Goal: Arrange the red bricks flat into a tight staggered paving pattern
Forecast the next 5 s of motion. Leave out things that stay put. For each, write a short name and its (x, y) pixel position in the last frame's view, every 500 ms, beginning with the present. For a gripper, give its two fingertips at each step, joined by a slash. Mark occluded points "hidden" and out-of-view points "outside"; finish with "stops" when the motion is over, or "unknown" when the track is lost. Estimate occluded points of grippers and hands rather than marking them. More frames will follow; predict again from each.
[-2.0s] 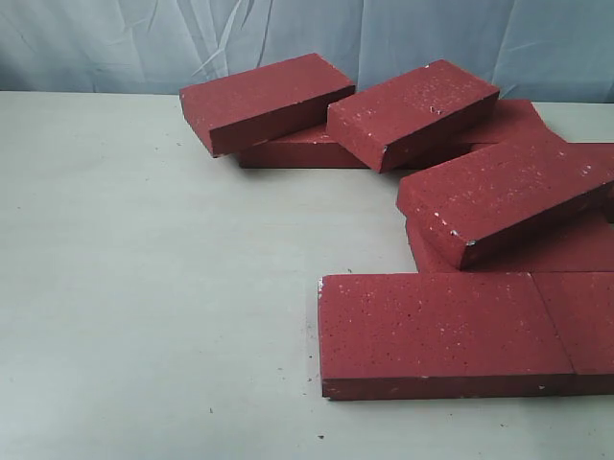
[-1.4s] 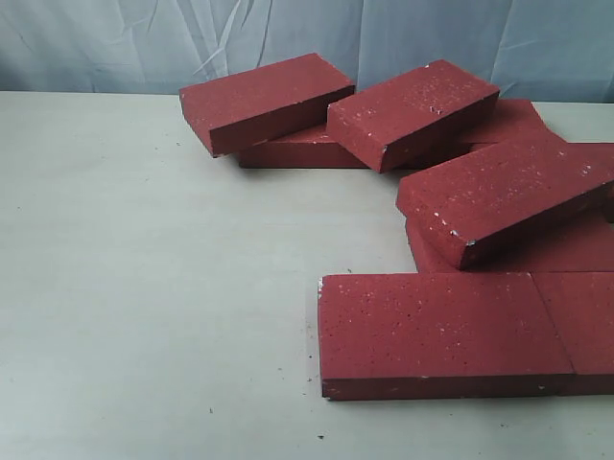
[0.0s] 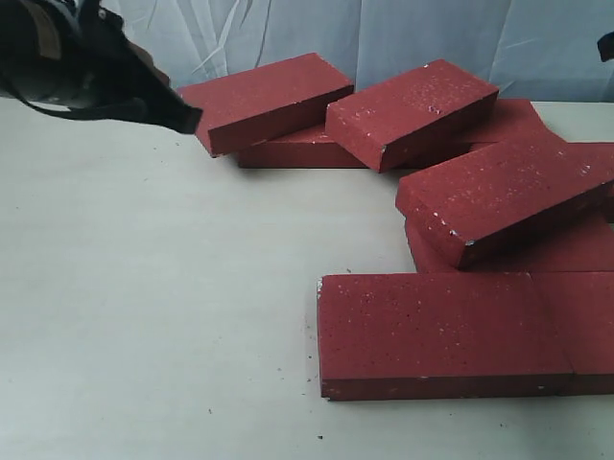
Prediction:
red brick: (510, 198) (510, 198) (511, 198) (512, 198) (511, 191) (504, 157) (457, 124) (326, 131) (249, 170) (234, 195) (232, 207)
robot's left gripper: (166, 90)/(167, 90) (271, 176)/(271, 176) (352, 212)/(353, 212) (394, 220)/(395, 220) (414, 226)/(415, 226) (421, 215)/(421, 216) (349, 172)/(349, 172) (216, 163)/(216, 164) (153, 168)/(154, 168) (132, 190)/(133, 190) (100, 180)/(100, 180)
robot's right gripper: outside outside outside (607, 178)/(607, 178) (591, 178)/(591, 178) (602, 150)/(602, 150) (551, 91)/(551, 91) (432, 111)/(433, 110) (349, 187)/(349, 187) (334, 200)/(334, 200) (331, 229)/(331, 229)

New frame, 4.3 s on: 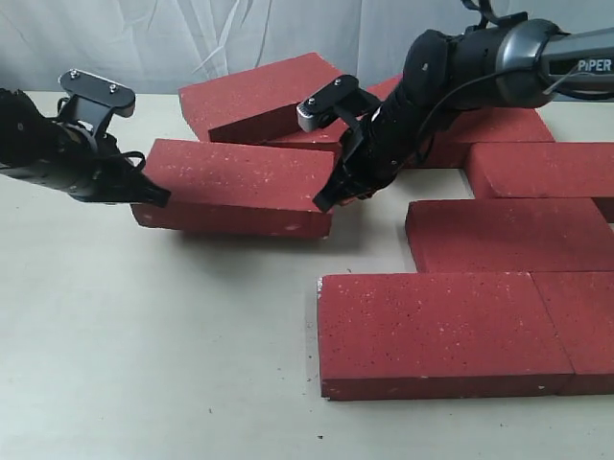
red brick: (235, 188) (232, 207) (232, 207) (233, 204) (243, 200) (259, 197) (274, 194) (279, 189) (278, 184) (287, 184) (287, 184)
robot's left gripper: (143, 187)/(144, 187) (108, 188)/(108, 188) (103, 197)/(104, 197) (134, 206)/(135, 206) (160, 192)/(160, 192) (175, 193)/(175, 193) (195, 182)/(195, 183) (186, 185)/(186, 185) (179, 180)/(180, 180) (204, 179)/(204, 179) (205, 179)/(205, 179)
robot's right gripper: (335, 202)/(335, 202) (346, 221)/(346, 221) (264, 274)/(264, 273) (280, 253)/(280, 253) (285, 245)/(285, 245) (295, 243)/(295, 243) (307, 232)/(307, 232) (289, 221)/(289, 221) (314, 209)/(314, 209) (388, 190)/(388, 190) (383, 182)/(383, 182)

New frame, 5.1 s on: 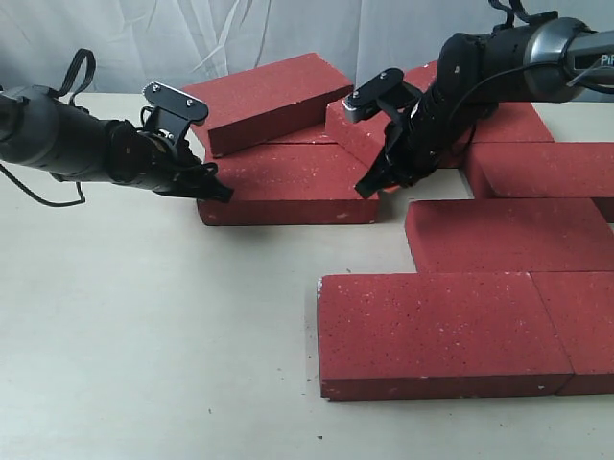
red brick: (287, 184) (287, 184) (297, 185) (302, 184) (305, 187) (307, 190) (309, 194) (310, 191) (312, 189) (316, 187) (321, 186)
robot's left gripper: (205, 179)/(205, 179) (205, 179)/(205, 179) (217, 179)/(217, 179) (222, 180)/(222, 181) (221, 184)/(222, 184) (223, 186)/(224, 186) (223, 188)/(223, 188) (223, 189)/(223, 189) (223, 187)/(223, 187) (232, 172)/(232, 173) (232, 176)/(232, 177)
robot's right gripper: (384, 188)/(385, 188) (386, 203)/(386, 203) (389, 208)/(389, 208) (396, 208)/(396, 208) (404, 204)/(404, 204) (412, 209)/(412, 209) (364, 243)/(364, 243) (371, 231)/(371, 231) (373, 225)/(373, 225) (359, 229)/(359, 229) (321, 216)/(321, 216)

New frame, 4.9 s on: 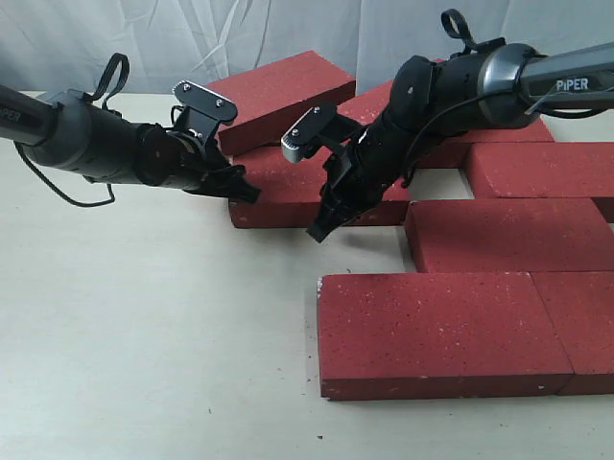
red brick: (319, 186) (325, 185) (332, 184) (342, 185) (342, 185) (345, 185) (355, 185) (364, 185) (367, 185) (384, 185) (393, 184)
robot's left gripper: (232, 176)/(232, 177) (239, 177)/(239, 177) (246, 177)/(246, 177) (256, 178)/(256, 178) (230, 175)/(231, 175) (256, 175)/(256, 175) (267, 174)/(267, 175) (277, 168)/(277, 168) (272, 179)/(273, 179) (294, 184)/(294, 185) (305, 190)/(305, 190)
robot's right gripper: (324, 222)/(324, 222) (320, 204)/(320, 204) (342, 213)/(342, 213) (362, 199)/(362, 198) (369, 192)/(370, 192) (365, 191)/(365, 191) (364, 190)/(364, 190) (360, 189)/(360, 189) (352, 194)/(352, 194) stops

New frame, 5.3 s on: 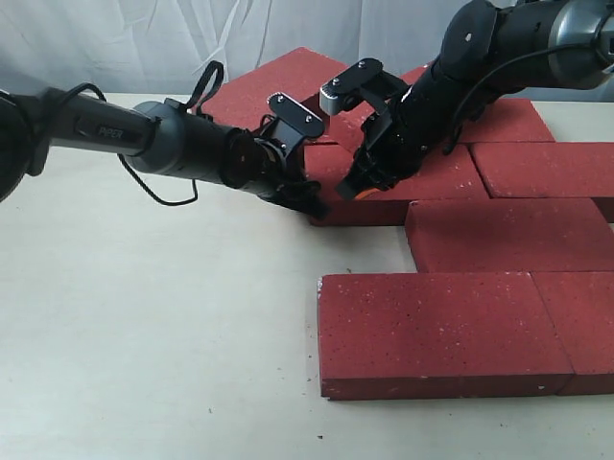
red brick: (415, 115) (415, 115) (415, 115) (415, 115) (415, 115) (415, 115) (415, 115) (415, 115) (415, 115) (414, 115) (418, 103)
robot's left gripper: (307, 190)/(307, 190) (313, 190)/(313, 190) (291, 197)/(291, 197) (313, 202)/(313, 202) (312, 203)/(312, 203) (298, 192)/(298, 192) (299, 160)/(300, 160) (322, 149)/(322, 149) (338, 151)/(339, 151) (348, 154)/(348, 154) (356, 133)/(357, 134)
robot's right gripper: (352, 194)/(352, 194) (352, 194)/(352, 194) (353, 194)/(353, 194) (353, 193)/(353, 193) (351, 193)/(351, 193) (344, 184)/(344, 184) (463, 8)/(463, 8) (518, 32)/(518, 32) (500, 68)/(500, 68) (490, 89)/(490, 89) (495, 76)/(495, 76)

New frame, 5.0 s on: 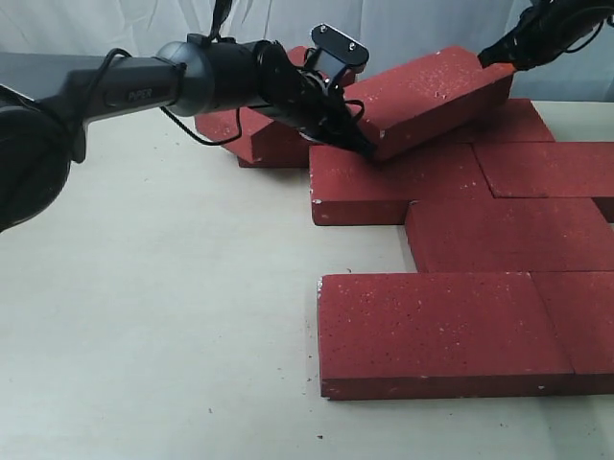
red brick: (418, 103) (416, 71) (395, 122) (312, 172) (212, 205) (184, 228) (168, 241) stops
robot's left gripper: (356, 133)/(357, 134) (337, 114)/(338, 115) (284, 142)/(285, 142) (197, 193)/(197, 193) (109, 208)/(109, 209) (54, 213)/(55, 214) (60, 210)/(60, 210) (25, 241)/(25, 241) (50, 239)/(50, 239) (63, 241)/(63, 241) (63, 241)/(63, 241)
robot's right gripper: (495, 76)/(495, 76) (494, 34)/(494, 34) (494, 113)/(494, 113) (410, 159)/(410, 159) (320, 214)/(320, 214) (273, 228)/(273, 228) (292, 233)/(292, 233) (284, 186)/(284, 186) (287, 201)/(287, 201) (283, 220)/(283, 220) (277, 247)/(277, 247)

